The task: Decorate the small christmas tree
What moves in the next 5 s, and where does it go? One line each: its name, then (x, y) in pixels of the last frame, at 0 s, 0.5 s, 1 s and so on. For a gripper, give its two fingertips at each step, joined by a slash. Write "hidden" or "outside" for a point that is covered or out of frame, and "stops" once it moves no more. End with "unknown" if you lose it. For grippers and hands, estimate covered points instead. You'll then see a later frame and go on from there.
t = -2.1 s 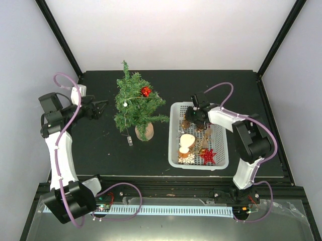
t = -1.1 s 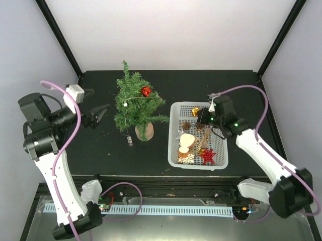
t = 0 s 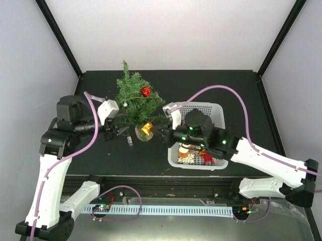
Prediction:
gold gift box ornament: (147, 129) (141, 113) (138, 112) (137, 112) stops
robot's left gripper: (127, 113)/(132, 124) (109, 101)/(123, 113) (108, 100)/(123, 112) (109, 100)/(123, 113) (108, 101)/(123, 113) (107, 100)/(122, 113) (107, 113)/(122, 123) (105, 117)/(119, 124) (109, 115)/(121, 122) (110, 109)/(122, 119) (111, 116)/(124, 128)
robot's right gripper: (151, 129)/(151, 129) (144, 114)/(144, 114) (141, 112)/(141, 112) (141, 112)/(141, 112) (139, 111)/(147, 109) (152, 107)/(161, 104) (177, 121)/(187, 120) (181, 126)/(190, 126) stops

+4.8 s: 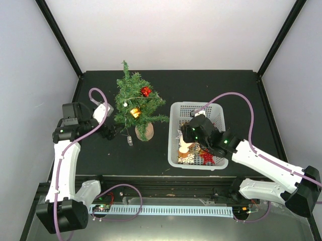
gold gift box ornament: (135, 112) (135, 112) (135, 112) (131, 111) (126, 106) (120, 102) (117, 100) stops
robot's left gripper: (111, 114)/(124, 126) (114, 114)/(126, 127) (115, 114)/(127, 126) (112, 110)/(125, 121) (110, 102)/(124, 112) (107, 93)/(120, 102) (109, 83)/(118, 93) (113, 87)/(118, 98) (104, 91)/(109, 100) (102, 93)/(109, 104) (101, 96)/(110, 106)
robot's right gripper: (181, 128)/(190, 128) (181, 128)/(190, 128) (180, 129)/(189, 128) (180, 129)/(189, 129) (181, 128)/(190, 128) (179, 127)/(187, 127) (166, 114)/(175, 113) (163, 105)/(171, 105) (151, 105)/(158, 105) (147, 114)/(151, 115) (142, 121)/(145, 122)

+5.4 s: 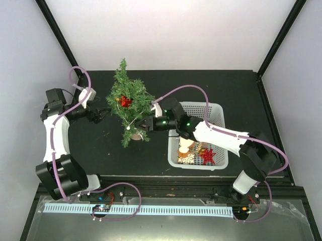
small green christmas tree: (131, 104) (132, 104) (132, 104) (132, 104) (132, 104) (129, 105) (124, 104) (120, 103) stops
robot's left gripper: (100, 99)/(110, 110) (99, 101)/(111, 112) (100, 107)/(113, 116) (101, 107)/(114, 115) (105, 109)/(118, 116) (108, 98)/(120, 105) (111, 88)/(123, 95) (110, 88)/(122, 95) (95, 89)/(110, 95) (93, 94)/(108, 99) (96, 96)/(110, 100)
robot's right gripper: (136, 125)/(139, 126) (147, 120)/(154, 119) (179, 115)/(189, 117) (186, 127)/(195, 128) (186, 126)/(194, 128) (185, 127)/(194, 129) (185, 127)/(194, 129) (189, 123)/(198, 125) (199, 128)/(208, 130) (208, 130)/(215, 132) (207, 124)/(214, 127)

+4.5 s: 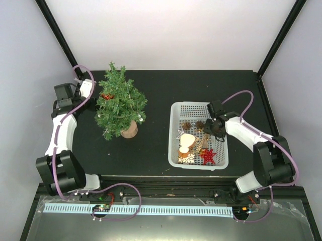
red berry sprig: hidden hidden hidden hidden hidden (150, 107) (142, 105) (133, 103) (125, 102) stops
robot's left gripper: (93, 94)/(108, 98) (95, 96)/(110, 100) (96, 97)/(111, 101) (97, 97)/(111, 101) (95, 99)/(110, 103) (86, 98)/(102, 102) (87, 98)/(103, 101) (89, 99)/(104, 103) (90, 100)/(105, 103) stops
robot's right gripper: (208, 130)/(215, 132) (207, 125)/(214, 127) (211, 123)/(211, 123) (212, 117)/(212, 117) (184, 106)/(184, 106) (158, 107)/(158, 107) (133, 100)/(133, 100) (127, 104)/(127, 104) (129, 100)/(129, 100) (127, 98)/(128, 98) (126, 102)/(133, 100)

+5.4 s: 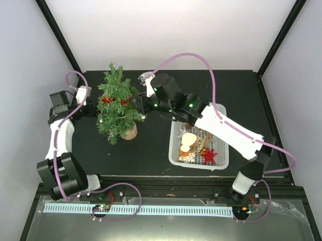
gold berry sprig: (202, 130) hidden hidden hidden hidden hidden hidden hidden hidden (182, 108) (182, 108)
robot's left gripper: (92, 101)/(106, 104) (92, 101)/(106, 104) (92, 102)/(106, 104) (92, 102)/(107, 105) (93, 103)/(107, 105) (94, 103)/(108, 105) (94, 103)/(108, 105) (94, 103)/(108, 105) (95, 105)/(109, 110) (77, 101)/(93, 109) (96, 114)/(104, 126)
robot's right gripper: (130, 100)/(140, 97) (166, 118)/(175, 116) (188, 127)/(196, 128) (198, 129)/(205, 131) (197, 132)/(205, 134) (199, 129)/(205, 131) (202, 129)/(202, 129) (206, 121)/(207, 121) (186, 100)/(186, 100) (184, 106)/(184, 106) (184, 106)/(184, 106)

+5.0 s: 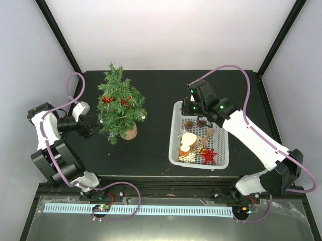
red berry sprig: (125, 102) (125, 102) (124, 102) (117, 103) stops
gold berry sprig: (182, 108) (181, 109) (169, 101) (148, 95) (132, 86) (122, 81) (120, 81) (121, 82) stops
robot's left gripper: (95, 114)/(103, 126) (101, 112)/(108, 126) (98, 105)/(106, 117) (97, 95)/(107, 107) (97, 95)/(106, 107) (97, 95)/(106, 108) (96, 96)/(106, 109) (97, 98)/(106, 111) (97, 99)/(107, 111) (95, 98)/(106, 110) (92, 99)/(103, 111)
robot's right gripper: (184, 106)/(184, 106) (183, 107)/(184, 107) (170, 103)/(170, 103) (149, 97)/(150, 97) (134, 89)/(134, 88) (123, 84)/(124, 84) (123, 82)/(124, 82) (122, 86)/(122, 86) (120, 89)/(125, 87) (121, 86)/(127, 84) (125, 89)/(132, 86)

